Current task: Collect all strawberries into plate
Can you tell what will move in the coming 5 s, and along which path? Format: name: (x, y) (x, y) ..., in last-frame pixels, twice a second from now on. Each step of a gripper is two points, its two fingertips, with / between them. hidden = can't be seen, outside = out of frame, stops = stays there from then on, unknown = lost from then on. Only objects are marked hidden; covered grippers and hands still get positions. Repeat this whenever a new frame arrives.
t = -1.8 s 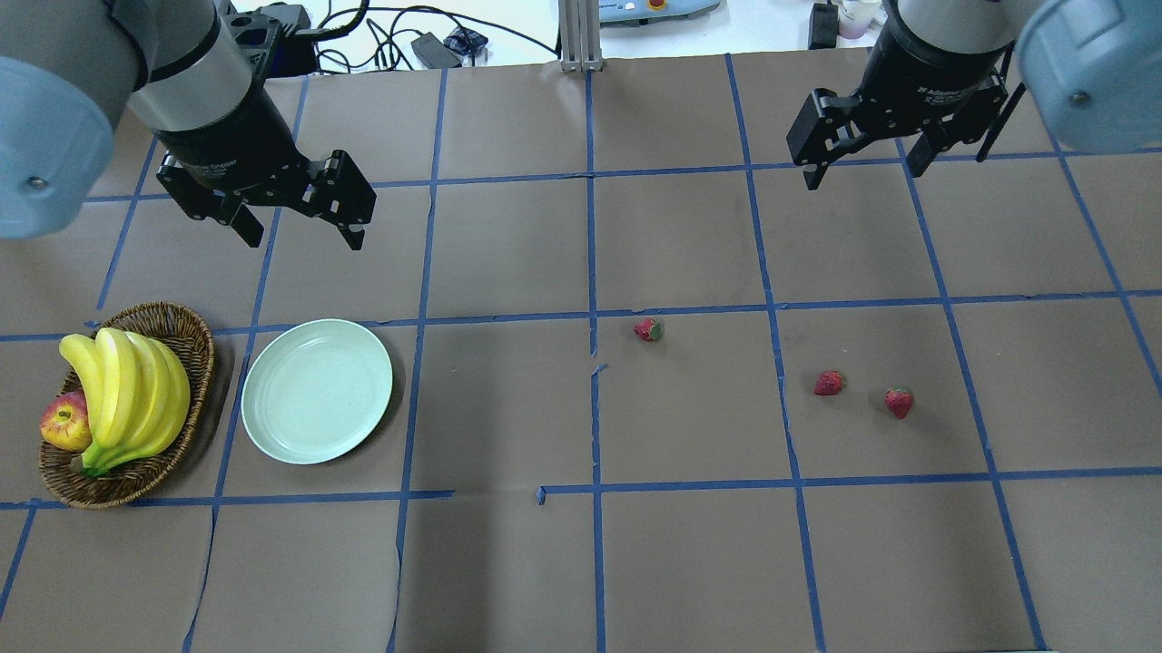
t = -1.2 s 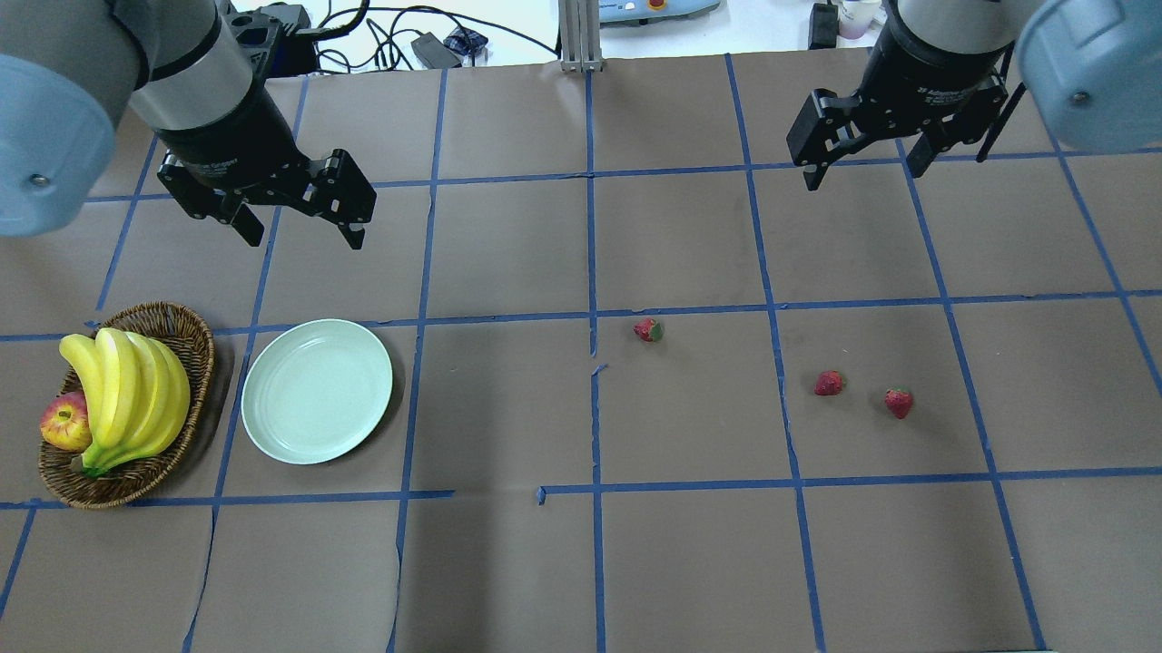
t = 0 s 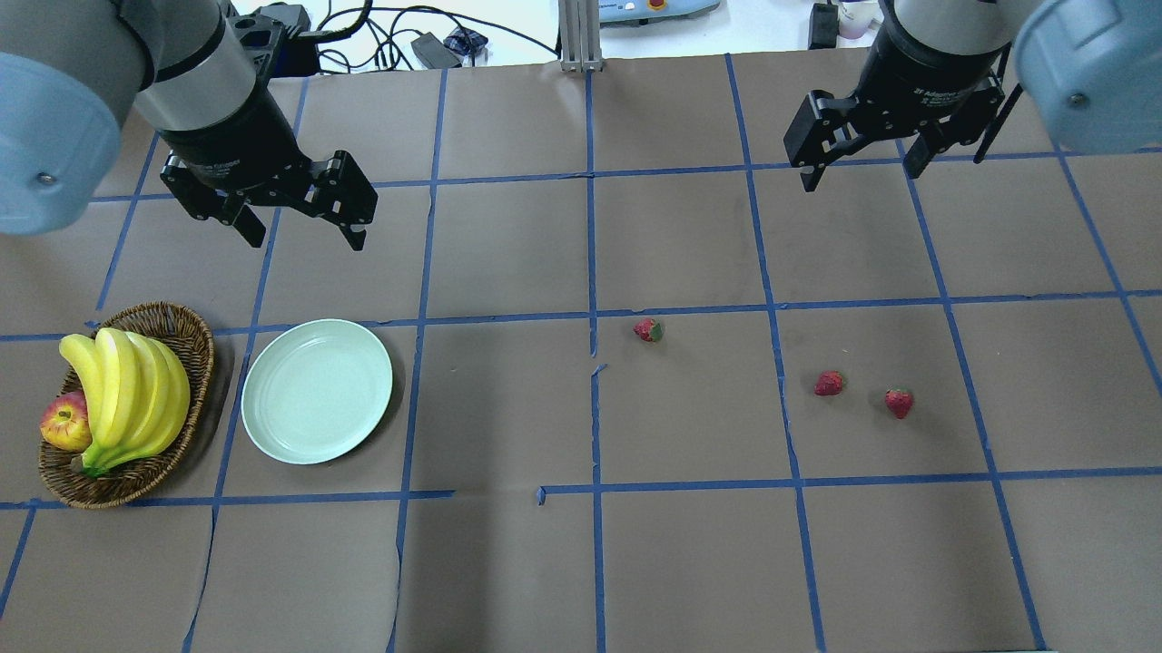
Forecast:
red strawberry: (899, 401) (899, 401) (899, 401) (899, 401) (899, 401) (899, 401) (899, 401) (899, 397) (852, 339) (748, 356) (644, 373)
robot's right gripper: (809, 183)/(904, 172) (808, 185)/(902, 174) (821, 214)/(908, 205) (863, 286)/(938, 275) (883, 374)/(948, 357) (884, 414)/(943, 399) (876, 409)/(929, 399) (884, 402)/(911, 398) (835, 341)/(859, 340) (692, 327)/(717, 330) (548, 379)/(571, 384)

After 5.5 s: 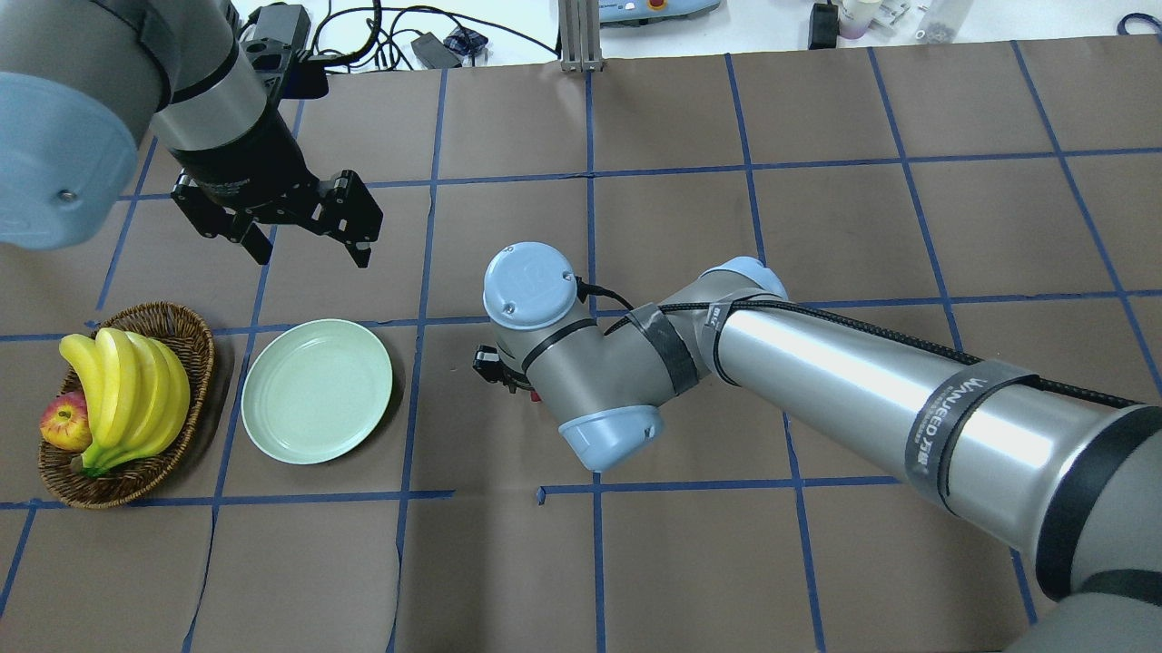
red strawberry: (537, 390) (560, 377) (581, 365) (581, 365) (581, 365) (581, 365) (581, 365) hidden hidden hidden (581, 365)
red strawberry: hidden hidden (828, 383) (828, 383) (821, 378) (772, 347) (653, 333) (568, 364) (513, 388) (513, 375) (512, 356)
robot's right gripper: (518, 385)/(554, 392) (588, 335)/(655, 343) (728, 338)/(797, 331) (784, 371)/(847, 355) (807, 384)/(855, 372) (801, 366)/(827, 362) (646, 330)/(673, 333) (518, 375)/(544, 381) (504, 385)/(529, 390) (495, 363)/(548, 374) (573, 340)/(642, 348)

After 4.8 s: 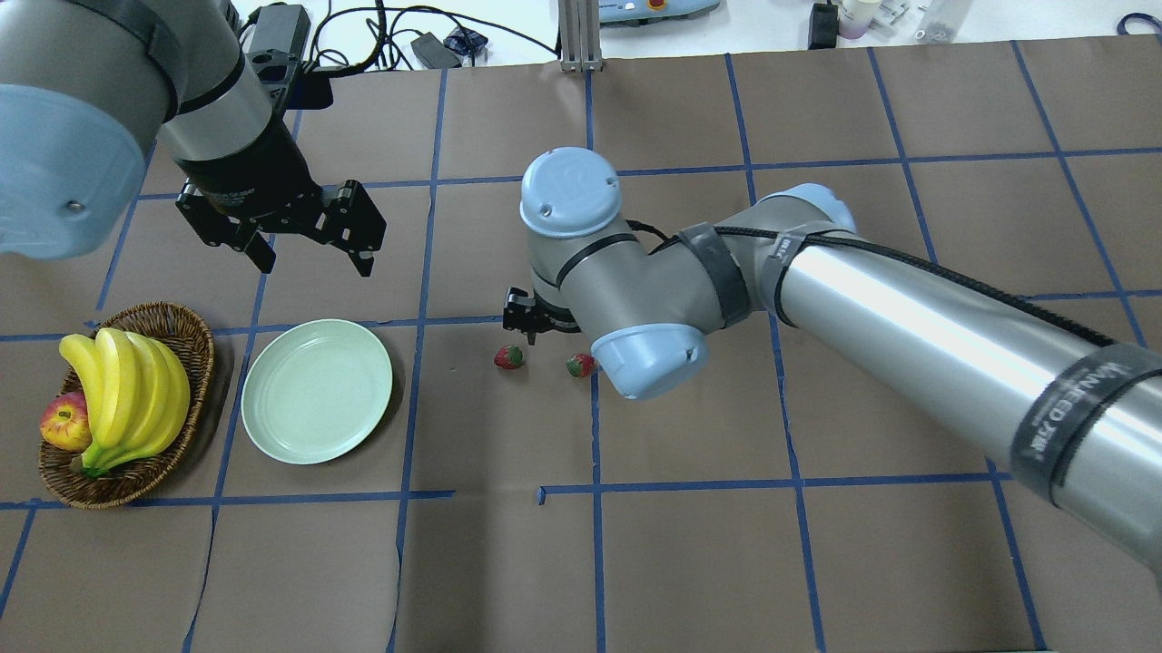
red strawberry: hidden hidden (648, 330) (648, 330) (648, 330) hidden (495, 388) (488, 420) stops
robot's right gripper: (538, 338)/(607, 349) (596, 346)/(663, 352) (611, 331)/(675, 338) (624, 332)/(681, 339) (633, 318)/(655, 322) (569, 306)/(590, 314) (477, 399)/(500, 405) (476, 419)/(517, 426) (531, 353)/(601, 362) (683, 288)/(764, 286) (747, 203)/(843, 199)

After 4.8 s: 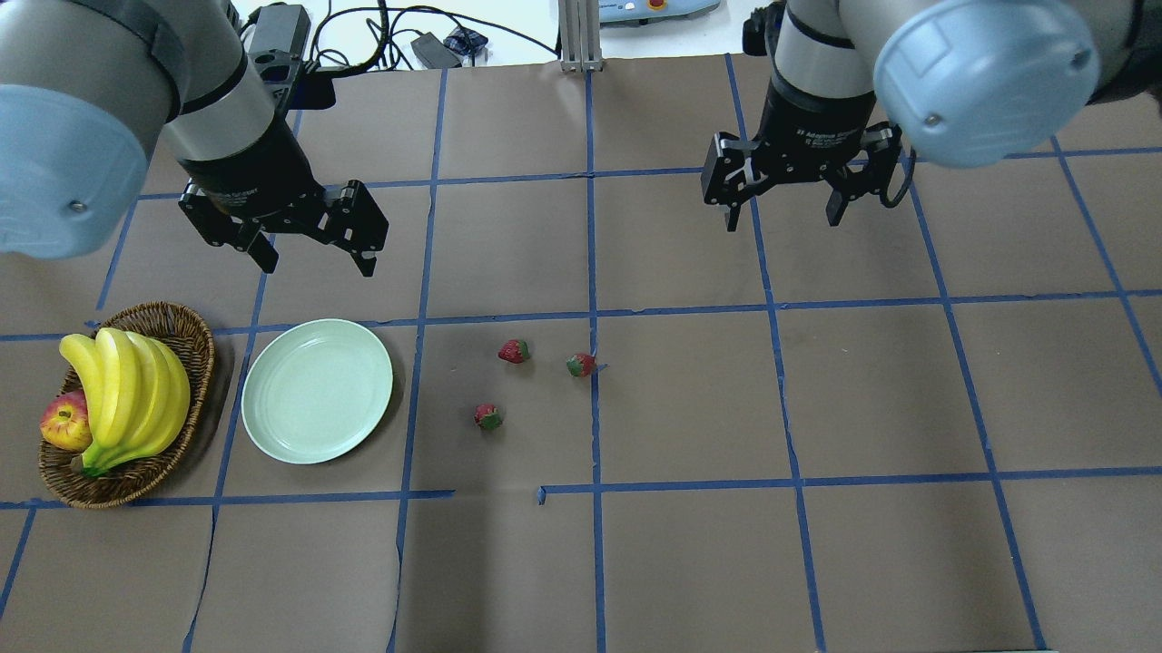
red strawberry: (487, 417) (487, 417) (487, 417) (487, 417) (485, 416) (483, 416) (468, 392) (382, 379) (349, 408) (350, 386) (350, 386)
robot's left gripper: (277, 267)/(368, 269) (278, 267)/(369, 268) (327, 279)/(411, 276) (420, 335)/(486, 332) (456, 398)/(510, 397) (452, 419)/(503, 420) (466, 402)/(489, 403) (369, 375)/(393, 375) (329, 406)/(359, 406) (384, 368)/(438, 361) (477, 351)/(523, 340)
robot's right gripper: (732, 226)/(825, 222) (775, 188)/(874, 181) (790, 188)/(888, 177) stops

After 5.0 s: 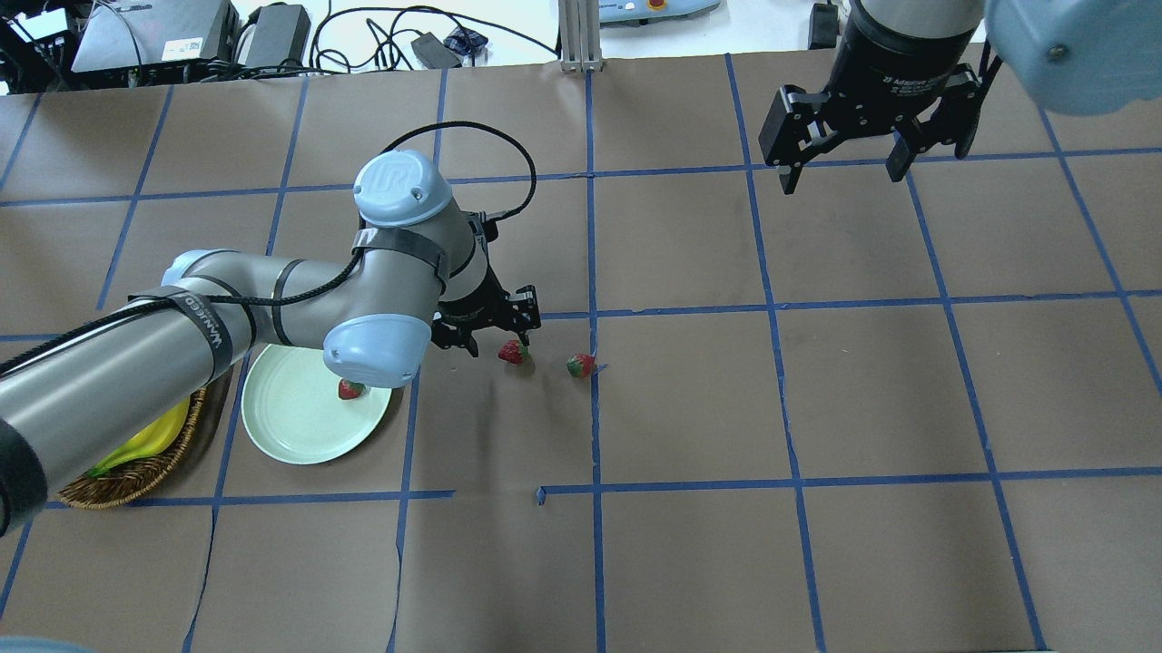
red strawberry: (581, 365) (581, 365) (581, 365) (581, 365) (581, 365) (581, 365) (581, 365) (581, 365) (545, 361) (479, 355) (413, 349)
red strawberry: (514, 352) (514, 351) (491, 344) (427, 344) (384, 369) (360, 384) hidden (374, 374) stops
robot's left gripper: (473, 350)/(521, 339) (495, 361)/(537, 350) (498, 344)/(523, 338) (398, 354)/(425, 353) (318, 392)/(345, 394) (320, 379)/(384, 381) (439, 352)/(506, 338) (526, 362)/(585, 344) (550, 376)/(599, 362) (567, 352)/(590, 346) (452, 336)/(477, 335)

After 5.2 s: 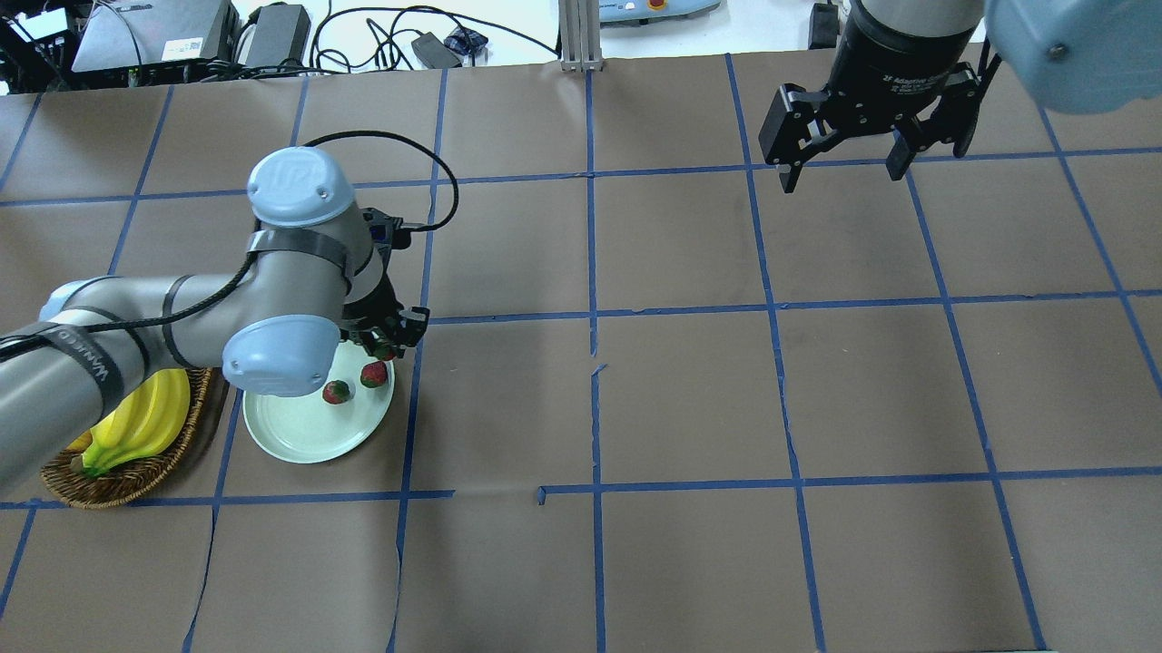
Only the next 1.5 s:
red strawberry: (381, 346) (309, 386) (312, 401) (312, 401)
robot's left gripper: (376, 350)/(401, 351) (286, 384)/(312, 386) (264, 358)/(327, 362) (286, 271)/(367, 271)

